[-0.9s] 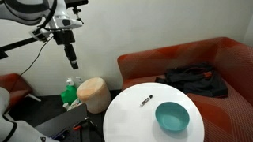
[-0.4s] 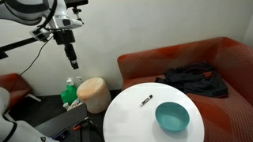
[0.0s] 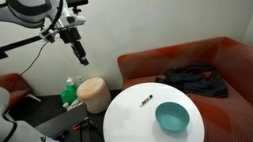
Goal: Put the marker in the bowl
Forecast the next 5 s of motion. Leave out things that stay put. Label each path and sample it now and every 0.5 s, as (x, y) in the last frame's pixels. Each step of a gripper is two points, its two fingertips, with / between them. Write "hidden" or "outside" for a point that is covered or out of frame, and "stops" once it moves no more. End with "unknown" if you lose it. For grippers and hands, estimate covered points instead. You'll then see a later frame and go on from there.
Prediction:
gripper: (87, 64)/(84, 63) (108, 65)/(102, 63) (124, 74)/(117, 71) (130, 78)/(122, 75) (132, 81)/(123, 78) (138, 90)/(129, 85) (142, 94)/(133, 89) (146, 99)/(137, 94) (150, 101)/(141, 95) (154, 100)/(145, 94) (153, 100)/(148, 96)

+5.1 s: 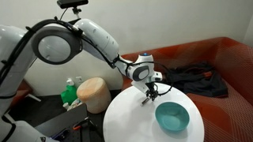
black and white marker: (146, 101) (147, 101) (146, 95) (146, 89) (149, 88) (154, 90) (164, 96) (169, 103) (172, 113) (174, 120) (173, 120)
gripper: (153, 100)/(148, 96) (152, 99)/(150, 98) (151, 95)/(149, 94) (152, 87)/(150, 85) (154, 88)/(153, 86) (161, 90)/(160, 89) (171, 97)/(171, 95) (175, 105)/(176, 103) (175, 113)/(176, 111) (174, 116)/(176, 109) (173, 106)/(177, 94)

